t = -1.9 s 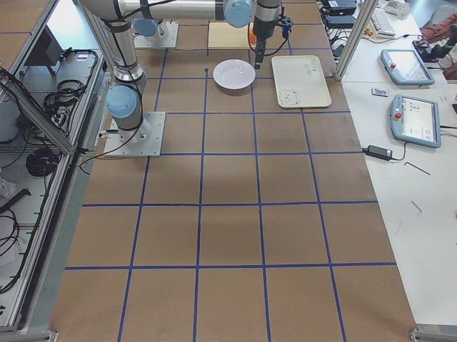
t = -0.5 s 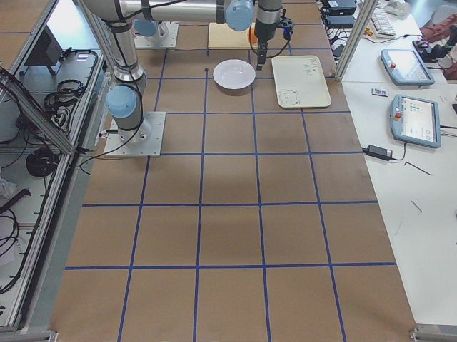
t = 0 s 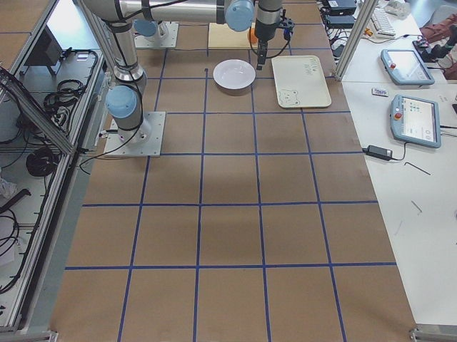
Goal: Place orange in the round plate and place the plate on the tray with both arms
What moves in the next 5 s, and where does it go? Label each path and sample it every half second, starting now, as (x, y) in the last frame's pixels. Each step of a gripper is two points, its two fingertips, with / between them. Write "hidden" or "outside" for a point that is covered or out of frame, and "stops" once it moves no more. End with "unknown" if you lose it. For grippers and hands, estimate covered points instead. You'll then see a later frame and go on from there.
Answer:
orange: (253, 35) (253, 35) (253, 35) (254, 34) (254, 34) (255, 33) (250, 41) (244, 55) (237, 69) stops
robot's left gripper: outside outside (256, 4)/(257, 13) (258, 23)/(258, 33) (254, 30)/(254, 40) (254, 32)/(254, 39) (251, 37)/(251, 45) (238, 58)/(237, 66) (237, 62)/(235, 71) (246, 40)/(245, 49) (250, 3)/(250, 11)
robot's right gripper: (260, 55)/(259, 69) (259, 54)/(258, 69) (259, 55)/(258, 70) (260, 55)/(259, 70) (260, 55)/(259, 70) (260, 56)/(260, 71) (262, 62)/(260, 77) (262, 66)/(259, 81) (261, 67)/(259, 82) (261, 68)/(258, 83) (259, 74)/(256, 89)

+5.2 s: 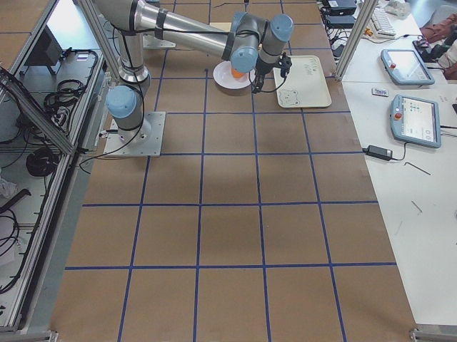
orange: (237, 69) (237, 69) (237, 69) (237, 69) (237, 69) (237, 69) (238, 68) (239, 67) (252, 64) (273, 59) (292, 56)
white round plate: (234, 74) (234, 74) (234, 74) (234, 74) (234, 74) (234, 74) (235, 73) (236, 72) (248, 69) (269, 65) (287, 63)
robot's left gripper: outside/(246, 2) outside outside outside stops
robot's right gripper: (257, 76)/(254, 92) (252, 82)/(250, 99) (248, 80)/(247, 97) (243, 74)/(243, 91) (239, 77)/(240, 92) (239, 78)/(239, 91) (238, 79)/(238, 88) (238, 81)/(239, 83) (248, 77)/(248, 79) (271, 71)/(271, 72) (294, 73)/(294, 75)

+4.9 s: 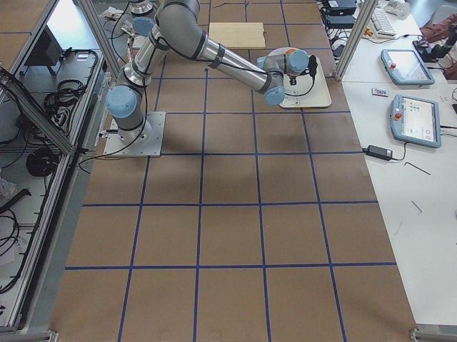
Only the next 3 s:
orange: (291, 56) (295, 62) (298, 68) hidden hidden hidden (298, 68)
white round plate: (287, 62) (291, 68) (294, 73) stops
robot's right gripper: (293, 73)/(293, 74) (298, 80)/(298, 82) (297, 83)/(297, 86) (304, 76)/(304, 90) (295, 66)/(295, 83) (273, 55)/(273, 71) (265, 50)/(265, 65)

